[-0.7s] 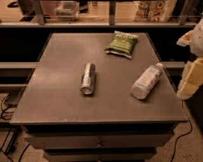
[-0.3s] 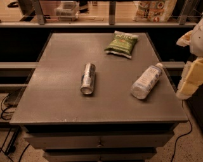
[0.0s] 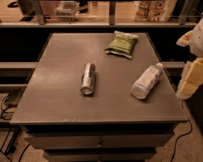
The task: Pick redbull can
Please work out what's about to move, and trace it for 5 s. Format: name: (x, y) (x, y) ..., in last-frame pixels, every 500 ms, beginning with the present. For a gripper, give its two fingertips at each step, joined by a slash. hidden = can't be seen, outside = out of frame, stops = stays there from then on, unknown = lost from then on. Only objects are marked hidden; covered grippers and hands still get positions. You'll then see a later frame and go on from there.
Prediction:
robot gripper: (181, 96)/(178, 43) (171, 88)/(177, 40) (160, 80)/(174, 37) (149, 72)/(170, 34) (138, 64)/(165, 31) (125, 63)/(159, 35) (104, 63)/(143, 45) (87, 66)/(128, 55) (78, 70)/(120, 60) (71, 75)/(113, 64) (75, 82)/(105, 72)

